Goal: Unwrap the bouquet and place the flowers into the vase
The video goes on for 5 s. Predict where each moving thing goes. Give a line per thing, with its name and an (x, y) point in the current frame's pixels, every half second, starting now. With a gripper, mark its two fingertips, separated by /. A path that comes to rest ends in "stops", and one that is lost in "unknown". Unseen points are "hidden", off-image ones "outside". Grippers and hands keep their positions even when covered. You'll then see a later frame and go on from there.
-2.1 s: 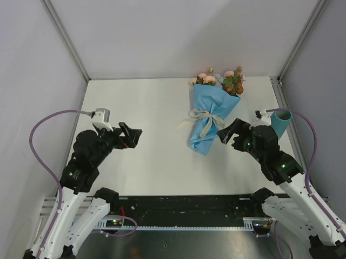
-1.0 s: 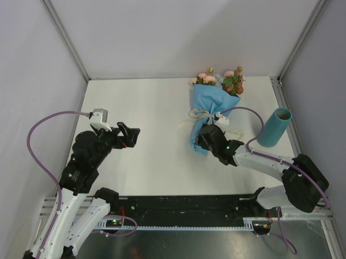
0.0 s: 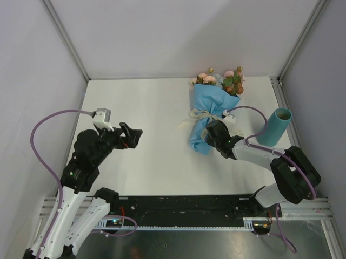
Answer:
flower bouquet in blue paper: (214, 107) (214, 109) (214, 111) (214, 113) (214, 115) (214, 120) (214, 124) (215, 126) (215, 127) (212, 127) (212, 126)
cream ribbon: (205, 119) (205, 121) (205, 124) (205, 127) (205, 129) (206, 134) (207, 139) (208, 140) (208, 141) (204, 138) (203, 135)
robot's left gripper: (124, 129)/(141, 130) (130, 132)/(146, 133) (130, 132)/(147, 133) (138, 136)/(152, 134) (157, 133)/(170, 134) (175, 133)/(185, 135) (188, 138)/(196, 143) (194, 144)/(200, 149) (196, 146)/(197, 147) (186, 135)/(186, 135) (165, 124)/(165, 124)
robot's right gripper: (209, 138)/(213, 139) (215, 149)/(217, 149) (217, 136)/(224, 139) (210, 131)/(217, 134) (213, 133)/(213, 133) (215, 133)/(215, 133) (216, 134)/(216, 134) (216, 135)/(216, 135) (218, 136)/(218, 136) (219, 136)/(219, 136) (224, 137)/(224, 137)

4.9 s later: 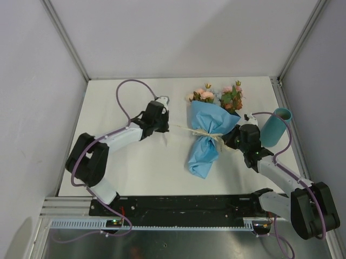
flower bouquet in blue paper: (212, 126) (212, 125) (201, 121) (197, 119) (196, 119) (195, 119) (195, 119) (198, 121) (198, 122) stops
cream ribbon: (203, 135) (199, 132) (190, 132) (188, 133) (187, 134) (186, 135) (180, 135) stops
robot's left gripper: (168, 126)/(168, 126) (146, 119)/(146, 119) (112, 110)/(112, 110) (107, 108)/(107, 108) (109, 109)/(110, 108) (121, 116)/(130, 111) (155, 144)/(163, 143) (163, 148)/(171, 148) (160, 149)/(167, 148) (161, 151)/(166, 151) (162, 151)/(166, 150)
robot's right gripper: (223, 136)/(223, 136) (225, 137)/(225, 137) (232, 136)/(232, 136) (241, 135)/(241, 135) (256, 121)/(256, 121) (229, 135)/(235, 136) (210, 137)/(216, 136) (191, 132)/(194, 131) (186, 128)/(189, 127) (185, 133)/(189, 132) (185, 135)/(190, 134)

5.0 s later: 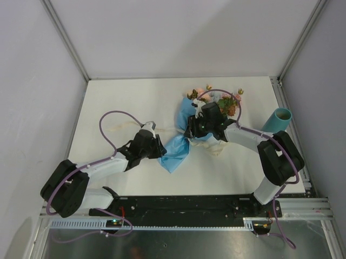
robot's right gripper: (185, 135)/(191, 134) (182, 135)/(188, 134) (181, 132)/(184, 132) (181, 132)/(185, 131) (180, 135)/(184, 134) (181, 133)/(185, 133) (181, 135)/(185, 134) (179, 130)/(180, 130) (180, 132)/(184, 132) (182, 135)/(186, 134) (184, 132)/(188, 131)

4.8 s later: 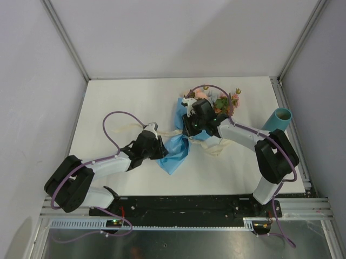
robot's right gripper: (184, 133)/(187, 131) (184, 134)/(187, 132) (185, 131)/(185, 131) (183, 130)/(183, 130) (182, 117)/(182, 117) (184, 129)/(188, 127) (187, 132)/(191, 129) (191, 133)/(191, 133) (188, 128)/(189, 128) (193, 119)/(194, 119) (190, 116)/(192, 115)

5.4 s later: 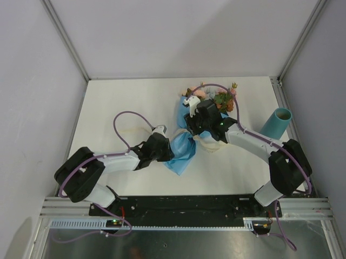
flower bouquet in blue paper: (198, 124) (198, 124) (198, 124) (199, 122) (202, 116) (202, 113) (201, 112) (201, 113) (199, 119) (193, 131) (193, 133)
cream ribbon: (187, 137) (186, 136) (186, 136) (185, 135) (186, 131) (188, 128) (193, 126) (200, 129) (205, 136) (204, 147) (205, 149)
robot's left gripper: (170, 155)/(174, 155) (170, 155)/(174, 155) (170, 155)/(174, 155) (171, 155)/(174, 155) (172, 157)/(176, 157) (173, 157)/(177, 157) (174, 157)/(177, 157) (174, 157)/(177, 157) (171, 154)/(175, 154) (165, 150)/(169, 149) (169, 156)/(173, 156)
robot's right gripper: (188, 129)/(192, 125) (189, 133)/(194, 129) (191, 131)/(193, 129) (193, 123)/(193, 123) (196, 115)/(196, 115) (199, 108)/(199, 108) (201, 106)/(201, 106) (206, 100)/(206, 100) (199, 117)/(199, 117) (192, 132)/(192, 132) (187, 137)/(191, 135)

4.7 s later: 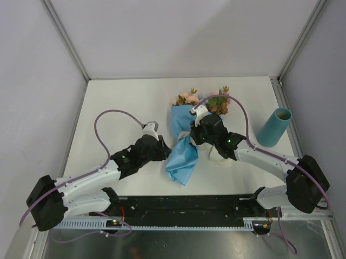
robot's left gripper: (166, 150)/(170, 150) (169, 160)/(173, 160) (171, 163)/(174, 163) stops
robot's right gripper: (190, 134)/(191, 134) (188, 138)/(193, 135) (188, 145)/(190, 143) (181, 147)/(184, 144) (181, 144)/(185, 140) (182, 147)/(183, 146) (180, 138)/(180, 138) (189, 128)/(189, 128) (183, 135)/(188, 128) (183, 148)/(189, 139) (189, 136)/(194, 130)

